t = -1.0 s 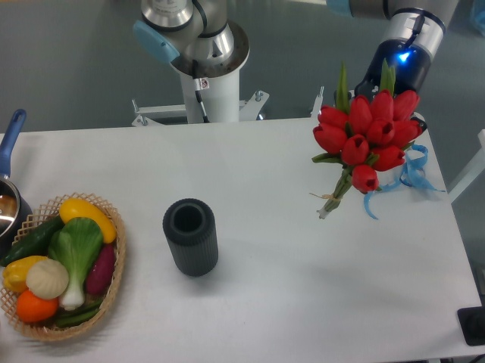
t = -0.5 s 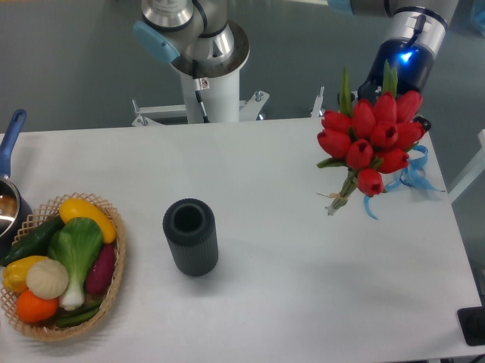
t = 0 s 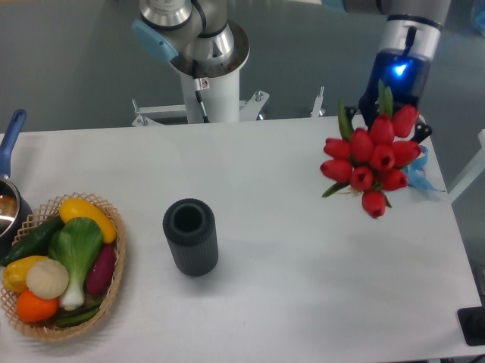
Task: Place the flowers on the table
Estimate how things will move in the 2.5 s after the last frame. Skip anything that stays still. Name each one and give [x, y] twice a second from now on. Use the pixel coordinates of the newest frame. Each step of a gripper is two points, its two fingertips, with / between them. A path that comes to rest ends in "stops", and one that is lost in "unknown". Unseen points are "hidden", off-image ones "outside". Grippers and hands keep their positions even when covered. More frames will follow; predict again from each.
red tulip bouquet: [371, 154] [347, 190] [325, 223] [320, 252] [317, 266] [313, 271]
gripper: [373, 182]/[360, 179] [356, 198]/[347, 195] [340, 221]/[333, 217] [329, 255]/[323, 251] [346, 265]/[311, 242] [375, 228]/[333, 209]

